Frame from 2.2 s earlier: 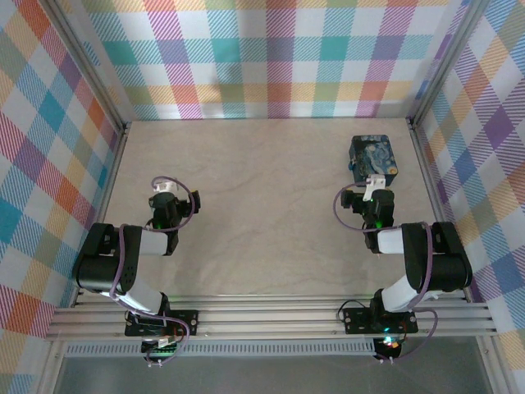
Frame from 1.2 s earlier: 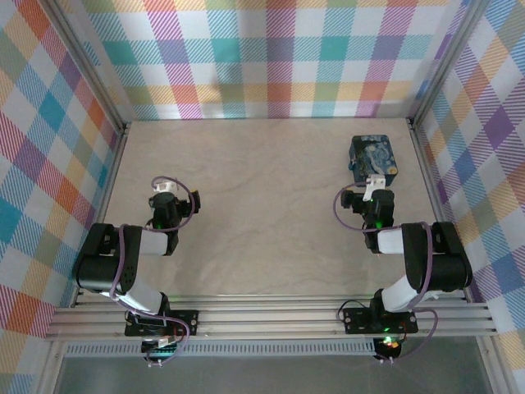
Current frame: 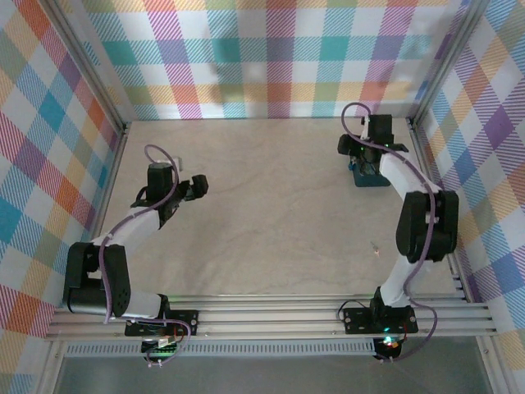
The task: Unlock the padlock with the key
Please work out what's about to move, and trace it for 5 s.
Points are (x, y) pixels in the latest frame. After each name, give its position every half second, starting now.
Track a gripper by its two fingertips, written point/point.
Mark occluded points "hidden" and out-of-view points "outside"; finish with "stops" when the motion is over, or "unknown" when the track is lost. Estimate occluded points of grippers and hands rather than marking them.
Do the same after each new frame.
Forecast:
blue Starry Night tin box: (373, 160) (373, 160) (373, 160) (373, 160) (370, 161) (365, 161) (359, 160) (357, 161) (347, 165) (306, 174) (272, 184)
small blue padlock: (351, 166) (351, 166) (351, 166) (351, 166) (349, 168) (345, 170) hidden (339, 171) (329, 175) (293, 188) (262, 202)
robot's left gripper: (177, 186)/(201, 181) (192, 194)/(214, 189) (192, 198)/(214, 193) (202, 199)/(224, 194) (231, 195)/(252, 193) (227, 199)/(249, 197) (224, 198)/(247, 195) (225, 198)/(248, 194) (227, 200)/(250, 196) (227, 200)/(250, 196) (207, 210)/(229, 199)
robot's right gripper: (345, 144)/(366, 149) (329, 159)/(346, 160) (304, 190)/(319, 186) (342, 144)/(363, 139) (352, 156)/(360, 152) (335, 165)/(338, 163) (320, 181)/(323, 179) (341, 137)/(367, 133) (341, 148)/(361, 148) (300, 159)/(318, 156) (252, 177)/(269, 168)

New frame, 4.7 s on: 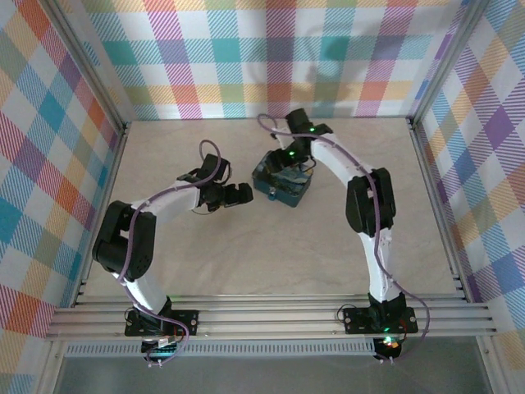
blue Starry Night tin box: (282, 178) (265, 187) (260, 183) (255, 178) stops
small blue padlock: (272, 195) (256, 206) (254, 202) (253, 199) stops
robot's left gripper: (224, 203)/(248, 197) (208, 200)/(230, 189) (230, 172)/(245, 166) (228, 177)/(239, 171) (226, 177)/(236, 170) (217, 182)/(232, 172) (204, 183)/(223, 173) (225, 199)/(244, 193) (228, 201)/(248, 195) (228, 201)/(248, 195) (223, 208)/(243, 203)
robot's right gripper: (271, 169)/(287, 162) (260, 170)/(281, 166) (265, 176)/(282, 182) (254, 160)/(269, 167) (269, 146)/(287, 152) (297, 175)/(316, 182) (359, 217)/(372, 228) (365, 234)/(382, 247) (365, 244)/(375, 251) (361, 246)/(362, 246) (290, 236)/(290, 236)

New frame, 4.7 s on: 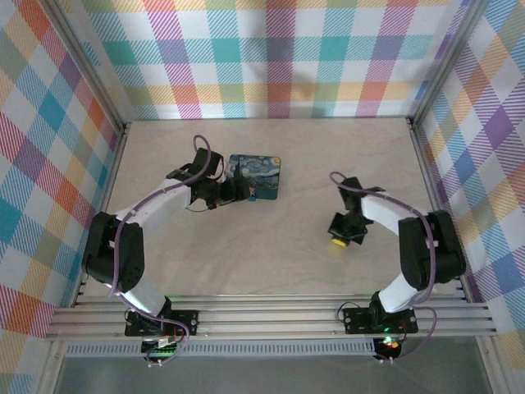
small silver key: hidden hidden (277, 238) (277, 238) (277, 238) hidden hidden (264, 213) (258, 207) (262, 207) (259, 198)
robot's left gripper: (228, 202)/(247, 196) (221, 213)/(241, 208) (238, 227)/(252, 226) (266, 234)/(274, 236) (270, 236)/(277, 238) (270, 238)/(270, 238) (268, 225)/(268, 225) (255, 214)/(255, 214) (252, 209)/(252, 209) (258, 208)/(258, 208) (261, 198)/(261, 198)
robot's right gripper: (337, 241)/(338, 242) (266, 237)/(276, 239) (280, 230)/(291, 233) (295, 232)/(305, 237) (298, 230)/(308, 236) (304, 217)/(314, 224) (296, 208)/(304, 216) (277, 213)/(283, 218) (261, 210)/(269, 215) (270, 187)/(278, 194) (267, 191)/(277, 199)

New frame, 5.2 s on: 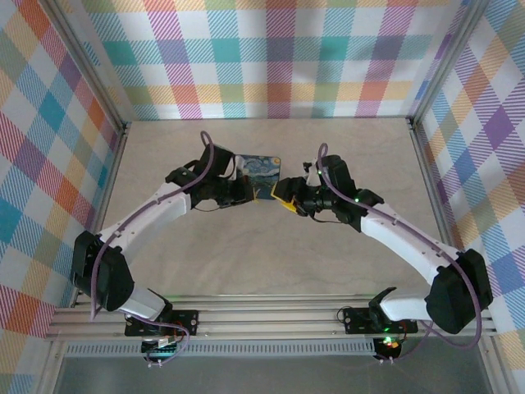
small silver key: (256, 193) (250, 194) (247, 193) (248, 193) hidden hidden hidden (248, 191) stops
robot's left gripper: (252, 196)/(252, 196) (244, 197)/(244, 197) (244, 195)/(244, 195) (244, 195)/(244, 195) (249, 190)/(249, 190) (243, 190)/(243, 190) (242, 192)/(242, 192) (244, 187)/(244, 187) (245, 183)/(245, 183) (243, 185)/(243, 185) (234, 182)/(242, 181)
robot's right gripper: (272, 193)/(281, 201) (258, 193)/(265, 198) (248, 193)/(253, 196) (247, 192)/(254, 196) (251, 202)/(260, 209) (263, 195)/(271, 198) (244, 187)/(252, 190) (254, 206)/(264, 210) (245, 204)/(254, 199) (242, 199)/(243, 198) (242, 203)/(242, 203)

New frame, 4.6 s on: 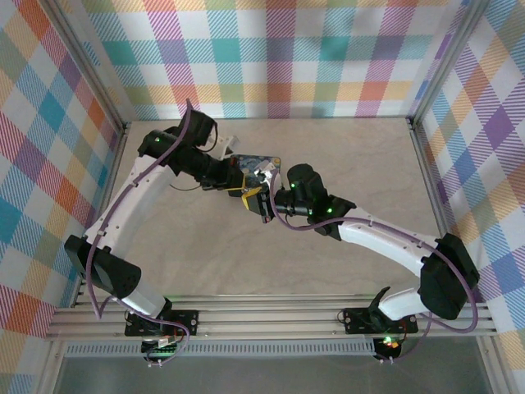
small silver key: (244, 191) (246, 190) hidden hidden (240, 188) (244, 180) (247, 173) (247, 173) (247, 175) (249, 182) (255, 196)
robot's left gripper: (242, 185)/(242, 185) (227, 178)/(237, 177) (236, 184)/(241, 192) (254, 202)/(254, 202) (240, 184)/(240, 184) (242, 167)/(242, 167) (246, 168)/(246, 168) (247, 167)/(247, 167) (247, 166)/(247, 166) (240, 185)/(244, 181) (231, 185)/(238, 190)
robot's right gripper: (243, 199)/(243, 198) (242, 203)/(242, 202) (249, 207)/(249, 207) (251, 212)/(251, 212) (270, 197)/(277, 195) (256, 178)/(262, 181) (248, 170)/(251, 172) (249, 172)/(249, 172) (251, 171)/(251, 171) (252, 184)/(252, 184) (261, 196)/(261, 196)

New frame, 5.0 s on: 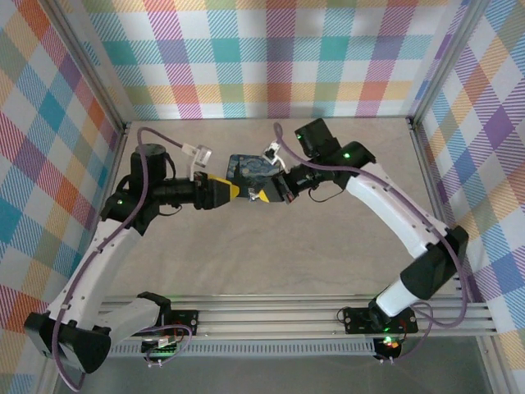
robot's left gripper: (231, 185)/(239, 190) (248, 201)/(253, 206) (250, 209)/(250, 209) (248, 197)/(248, 197) (249, 193)/(249, 193) (246, 192)/(251, 193) (247, 191)/(249, 191) (249, 190)/(251, 190) stops
robot's right gripper: (261, 197)/(261, 197) (258, 204)/(258, 204) (260, 204)/(266, 200) (255, 193)/(261, 195) (251, 186)/(253, 187) (252, 188)/(252, 188) (261, 184)/(261, 184) (260, 189)/(260, 189) (259, 190)/(259, 190) (259, 190)/(259, 190) (262, 187)/(267, 187)

